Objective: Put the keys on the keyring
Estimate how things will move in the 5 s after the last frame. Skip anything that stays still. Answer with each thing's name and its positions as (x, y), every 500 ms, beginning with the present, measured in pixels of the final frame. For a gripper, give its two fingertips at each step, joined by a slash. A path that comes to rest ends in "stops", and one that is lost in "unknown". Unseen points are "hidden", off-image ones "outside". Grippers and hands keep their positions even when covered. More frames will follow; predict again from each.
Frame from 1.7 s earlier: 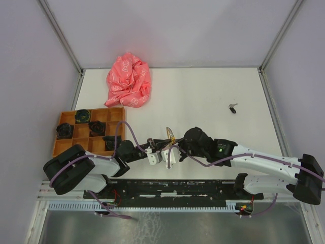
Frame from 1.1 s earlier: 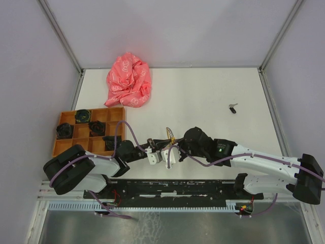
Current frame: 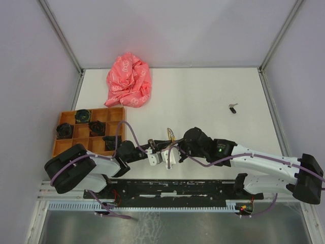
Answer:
keyring with coloured keys: (172, 142) (172, 142) (172, 142) (172, 142) (172, 143) (172, 143) (172, 144) (172, 143) (171, 144) (169, 143) (165, 136)
robot's left gripper: (172, 142)/(172, 142) (173, 141)/(173, 141) (173, 141)/(173, 141) (173, 141)/(173, 141) (173, 141)/(173, 141) (172, 142)/(172, 142) (173, 143)/(173, 143) (172, 142)/(172, 142) (172, 140)/(172, 140) (170, 137)/(170, 137) (165, 131)/(165, 131)
robot's right gripper: (174, 144)/(174, 142) (176, 143)/(176, 140) (178, 143)/(178, 141) (177, 142)/(177, 141) (176, 142)/(176, 142) (176, 142)/(176, 142) (174, 141)/(174, 141) (175, 142)/(175, 142) (175, 142)/(175, 142) (178, 140)/(179, 137) (171, 138)/(175, 131)

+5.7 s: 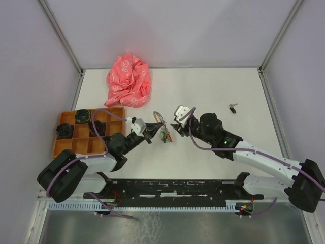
robot's left gripper: (162, 123)/(162, 123) (164, 118)/(164, 118) (165, 118)/(165, 118) (165, 118)/(165, 118) (166, 118)/(166, 118) (163, 118)/(167, 124) (162, 120)/(165, 127) (161, 121)/(165, 126) (162, 125)/(164, 129) (163, 126)/(165, 130) (162, 121)/(165, 125)
robot's right gripper: (171, 123)/(176, 115) (169, 117)/(171, 112) (168, 118)/(170, 113) (168, 117)/(168, 116) (169, 117)/(169, 117) (169, 117)/(169, 117) (169, 121)/(169, 121) stops

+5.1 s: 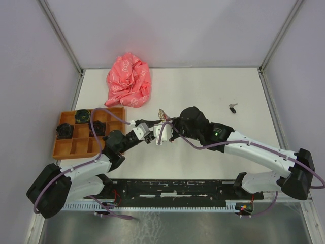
keyring with coloured keys: (166, 126) (166, 128) (166, 129) (166, 130) (162, 127) (165, 130) (167, 132) stops
robot's left gripper: (162, 121)/(165, 125) (163, 122)/(165, 125) (166, 123)/(166, 123) (164, 123)/(164, 123) (164, 122)/(164, 122) (162, 123)/(163, 124) (162, 127)/(165, 132) (164, 125)/(166, 129) (166, 126)/(167, 128) stops
robot's right gripper: (167, 120)/(167, 120) (167, 121)/(167, 121) (167, 122)/(167, 122) (169, 123)/(169, 123) (165, 125)/(165, 125) (167, 123)/(167, 123) (168, 123)/(168, 123) (168, 125)/(168, 125) (168, 126)/(168, 126) (170, 125)/(170, 125) (172, 126)/(172, 126)

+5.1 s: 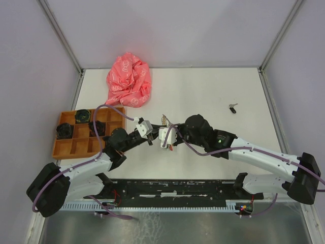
robot's left gripper: (167, 126)/(167, 126) (167, 125)/(167, 125) (166, 125)/(166, 125) (164, 125)/(166, 129) (165, 129)/(167, 133) (166, 129)/(168, 132) (167, 130)/(167, 130) (166, 129)/(166, 129) (167, 128)/(167, 128) (167, 130)/(167, 130) (168, 135)/(168, 135)
robot's right gripper: (171, 126)/(171, 126) (168, 128)/(168, 128) (167, 128)/(167, 128) (169, 126)/(169, 126) (170, 127)/(170, 127) (169, 128)/(169, 128) (170, 128)/(170, 128) (171, 128)/(171, 128) (170, 130)/(170, 130) (172, 133)/(173, 127) (170, 136)/(170, 132)

